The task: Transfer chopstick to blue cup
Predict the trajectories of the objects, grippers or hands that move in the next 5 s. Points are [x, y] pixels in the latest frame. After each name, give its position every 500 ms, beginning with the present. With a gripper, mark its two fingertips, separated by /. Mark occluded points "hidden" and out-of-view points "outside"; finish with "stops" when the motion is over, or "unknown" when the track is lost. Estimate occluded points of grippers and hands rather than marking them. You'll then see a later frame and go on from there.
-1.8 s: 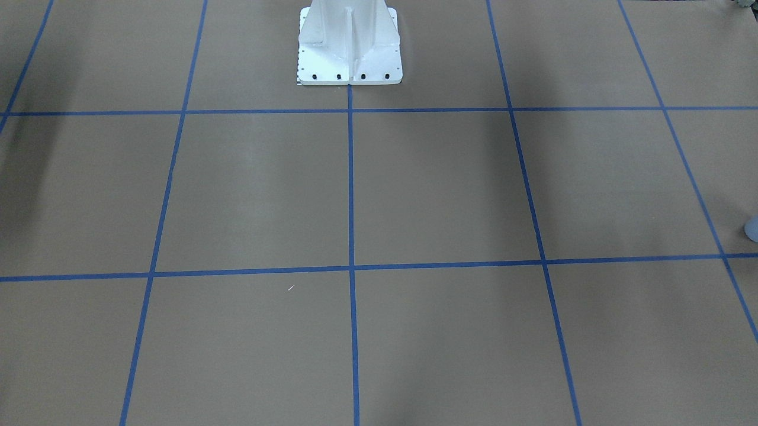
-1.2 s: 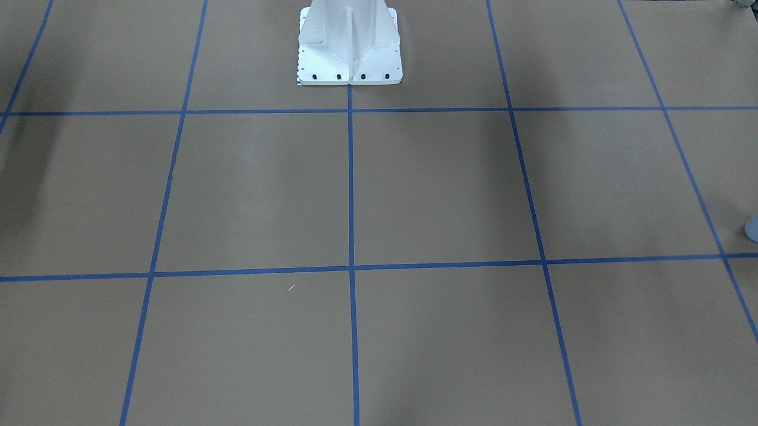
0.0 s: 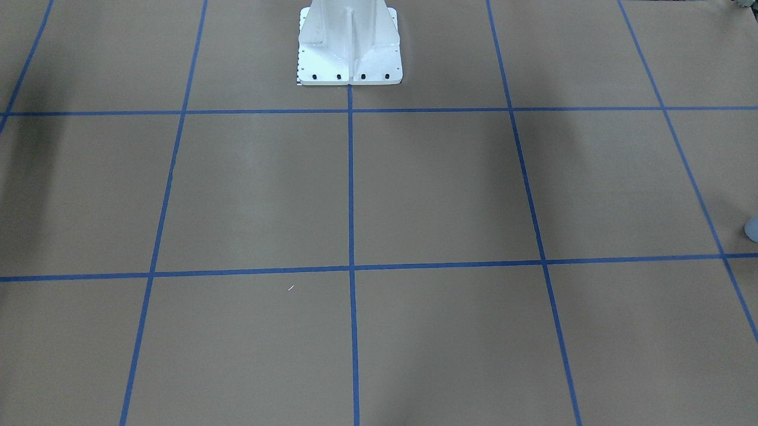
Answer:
blue cup: [754, 228] [754, 228] [754, 228] [754, 228] [754, 228] [751, 222] [745, 211] [645, 196] [505, 180] [440, 171] [375, 162]
right gripper: outside outside outside outside outside outside outside outside [527, 177]/[532, 182] [460, 168]/[465, 171] [393, 159]/[399, 161]

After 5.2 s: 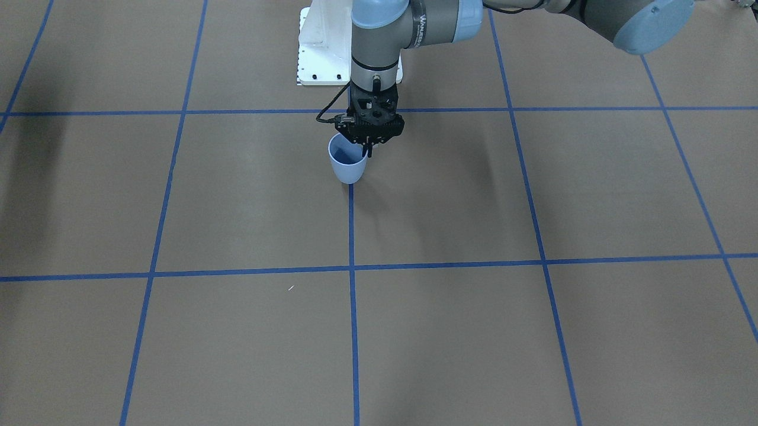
right gripper: [364, 155]/[370, 156] [376, 153]/[399, 157] [388, 150]/[428, 158] [400, 148]/[457, 159] [594, 179]/[635, 192] [727, 201]/[757, 215] outside outside outside outside outside

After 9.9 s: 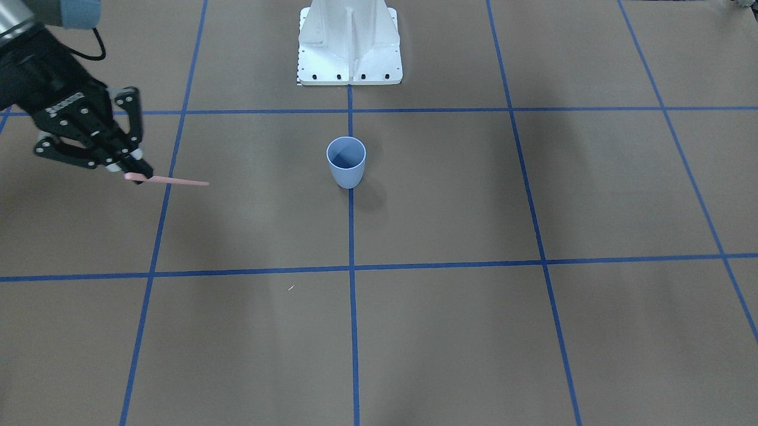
pink chopstick: [166, 180] [239, 163] [312, 146] [349, 141] [352, 145] [355, 149] [354, 151] [354, 154] [356, 159] stops
left gripper: [139, 182]/[149, 173] [222, 160]/[233, 154] [306, 138]/[317, 135] [349, 131]/[359, 129] [354, 136]/[363, 133] [359, 141]/[367, 138] [358, 144]/[367, 141] [324, 159]/[347, 154] [275, 181]/[320, 172] [227, 202]/[292, 189] [97, 234]/[128, 225]

